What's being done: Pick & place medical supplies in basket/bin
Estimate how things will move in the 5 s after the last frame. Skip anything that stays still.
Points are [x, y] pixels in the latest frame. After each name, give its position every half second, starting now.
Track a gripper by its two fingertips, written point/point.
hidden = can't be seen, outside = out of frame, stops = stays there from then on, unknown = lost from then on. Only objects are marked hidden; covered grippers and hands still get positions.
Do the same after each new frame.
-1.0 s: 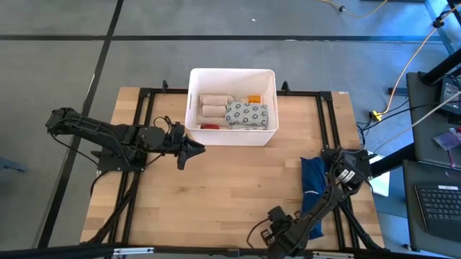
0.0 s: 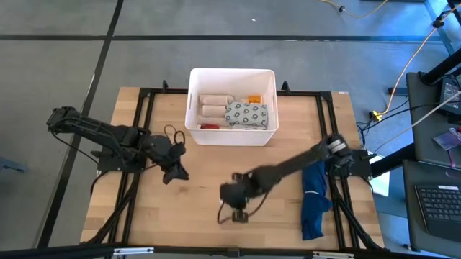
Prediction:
beige bandage roll: [214, 111] [214, 111] [214, 111] [213, 112] [213, 113] [213, 125] stops
robot's left gripper: [190, 176]/[190, 178] [186, 162]/[188, 164] [191, 150]/[193, 153] [190, 139]/[192, 141] [189, 133]/[192, 135] [189, 133]/[192, 136] [190, 132]/[192, 134] [191, 146]/[192, 149] [186, 142]/[186, 145] [156, 124]/[154, 128] [169, 130]/[169, 133]
robot's right gripper: [231, 207]/[231, 204] [212, 126]/[212, 123] [212, 79]/[213, 77] [213, 100]/[213, 98] [213, 107]/[213, 105] [213, 110]/[213, 103] [211, 101]/[214, 90] [216, 133]/[217, 121] [220, 177]/[220, 159] [231, 201]/[229, 178] [234, 203]/[231, 182]

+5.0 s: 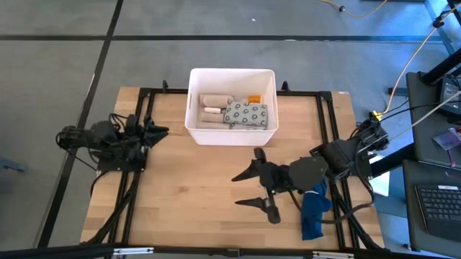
robot's left gripper: [169, 130]/[169, 133] [177, 128]/[178, 131] [181, 127]/[182, 129] stops
robot's right gripper: [234, 203]/[231, 182] [271, 184]/[265, 166] [290, 155]/[287, 140] [287, 135]/[291, 125] [296, 139]/[298, 127] [295, 150]/[295, 137] [294, 157]/[293, 144] [294, 157]/[292, 143] [293, 167]/[288, 154] stops

